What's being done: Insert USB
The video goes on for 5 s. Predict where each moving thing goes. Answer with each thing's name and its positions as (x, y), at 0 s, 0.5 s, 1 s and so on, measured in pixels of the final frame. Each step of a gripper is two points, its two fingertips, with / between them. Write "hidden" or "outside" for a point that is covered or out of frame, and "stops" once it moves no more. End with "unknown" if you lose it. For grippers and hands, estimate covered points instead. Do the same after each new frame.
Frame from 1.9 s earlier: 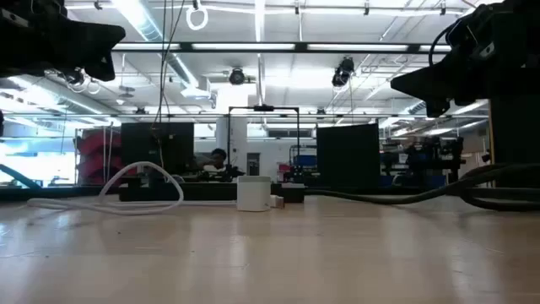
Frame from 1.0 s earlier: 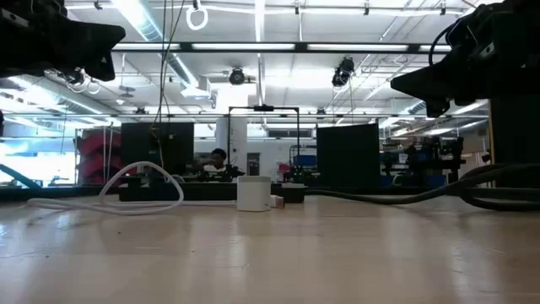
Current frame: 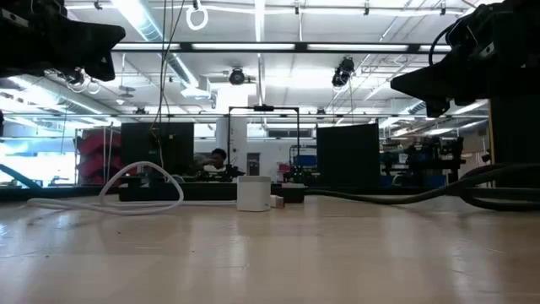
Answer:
robot's left gripper: (123, 33)/(123, 33) (123, 33)/(123, 33) (123, 33)/(123, 33) (123, 33)/(123, 33) (123, 33)/(123, 33) (120, 16)/(120, 16) (136, 53)/(136, 53) (140, 102)/(140, 102) (163, 128)/(160, 126) (189, 123)/(181, 118) (195, 142)/(189, 140)
robot's right gripper: (391, 84)/(390, 84) (391, 84)/(391, 84) (391, 84)/(391, 84) (391, 84)/(390, 84) (391, 84)/(391, 84) (391, 84)/(391, 84) (390, 80)/(389, 80) (388, 62)/(388, 62) (343, 56)/(342, 57) (301, 139)/(304, 143) (256, 171)/(261, 174)

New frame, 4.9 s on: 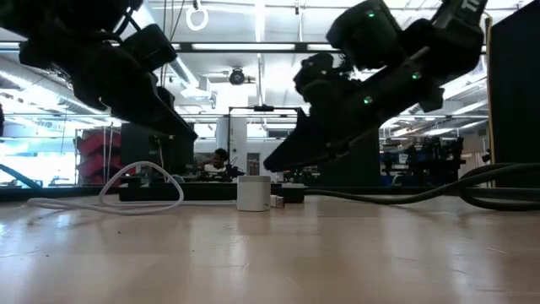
white USB cable: (139, 198) (139, 198) (139, 198) (139, 198) (139, 198) (139, 198) (139, 198) (136, 198) (131, 195) (124, 190) (118, 186)
robot's left gripper: (196, 136)/(190, 134) (197, 151)/(191, 150) (195, 154)/(187, 151) (198, 150)/(190, 146) (197, 151)/(189, 148) (190, 159)/(181, 158) (198, 150)/(190, 146) (204, 141)/(199, 133) (202, 101)/(188, 83) (207, 27)/outside (161, 28)/outside
robot's right gripper: (263, 169)/(268, 171) (251, 174)/(256, 178) (252, 173)/(256, 179) (245, 174)/(251, 176) (244, 169)/(252, 172) (268, 178)/(278, 180) (270, 196)/(277, 196) (281, 204)/(282, 204) (240, 156)/(240, 156) (219, 110)/(219, 110) (214, 93)/(214, 93)

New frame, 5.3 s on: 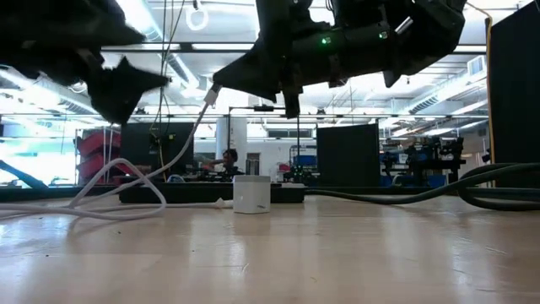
white USB cable: (116, 184) (113, 197) (112, 201) (112, 201) (112, 201) (112, 201) (111, 201) (99, 203) (89, 196) (90, 183) (112, 163)
white USB charger block: (251, 194) (251, 194) (251, 194) (262, 194) (277, 194) (292, 194) stops
robot's left gripper: (169, 82)/(149, 47) (201, 124)/(198, 97) (180, 131)/(172, 109) (175, 131)/(167, 116) (173, 136)/(163, 122) (171, 139)/(162, 125) (171, 138)/(162, 125) (171, 139)/(162, 125) (158, 36)/(133, 2) outside (135, 21)/outside
robot's right gripper: (213, 79)/(213, 79) (209, 66)/(209, 66) (222, 135)/(225, 137) (215, 145)/(222, 149) (216, 191)/(224, 190) (220, 196)/(228, 196) (213, 216)/(221, 216) (215, 216)/(216, 216) (153, 151)/(153, 151) (146, 36)/(146, 36) outside

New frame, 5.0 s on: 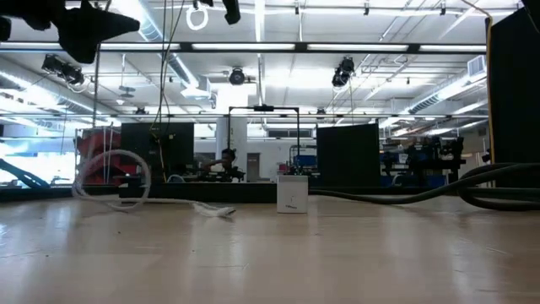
white USB cable: (114, 162) (88, 162) (78, 165) (80, 166) (82, 166) (87, 168) (86, 168) (88, 167) (90, 168) stops
robot's left gripper: (136, 22)/outside (129, 18)/outside (133, 19)/outside (141, 16)/outside (140, 33)/(115, 7) (138, 47)/(111, 25) (140, 35)/(114, 10) (131, 19)/(113, 2) (124, 20)/(124, 20) (132, 38)/(132, 38) (130, 43)/(130, 43)
robot's right gripper: outside outside outside outside (114, 11)/(114, 11) (115, 5)/(115, 5) (114, 1)/(114, 1) (115, 6)/(115, 6) (122, 23)/(123, 24) (139, 39)/(152, 54) (129, 40)/(140, 53)

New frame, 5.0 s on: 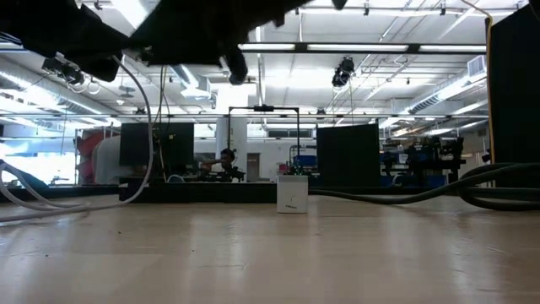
white USB cable: (92, 170) (93, 171) (93, 171) (93, 171) (90, 170) (88, 168) (85, 167) (82, 166) (79, 165) (79, 164) (86, 162)
robot's left gripper: (130, 43)/(130, 43) (124, 58)/(124, 58) (124, 56)/(124, 56) (125, 55)/(125, 55) (126, 51)/(126, 51) (133, 41)/(131, 39) (135, 22)/(123, 11) (115, 18)/(101, 5) (114, 11)/(114, 11) (124, 8)/(124, 8) outside
robot's right gripper: (128, 47)/(139, 59) (118, 52)/(128, 62) (123, 57)/(127, 61) (125, 61)/(127, 62) (125, 62)/(132, 69) (128, 58)/(128, 58) (116, 15)/(116, 15) (128, 29)/(128, 29) (122, 35)/(126, 39) (132, 33)/(156, 47) (119, 25)/(140, 43)

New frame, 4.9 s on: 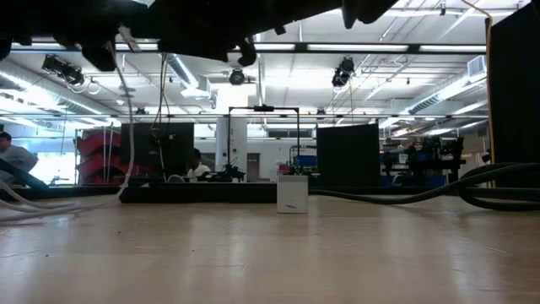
white USB cable: (82, 163) (97, 160) (101, 159) (101, 159) (101, 159) (101, 159) (101, 159) (101, 159) (100, 160) (104, 160) (105, 159)
robot's left gripper: (146, 8)/(146, 8) outside outside outside outside outside outside outside outside outside (132, 3)/outside
robot's right gripper: (133, 33)/(155, 46) outside/(116, 27) outside/(108, 13) (105, 7)/(110, 20) (104, 5)/(105, 7) outside/(107, 9) outside/(92, 19) (90, 3)/(93, 11) (97, 17)/(97, 17) (97, 18)/(97, 18) (106, 13)/(106, 13)

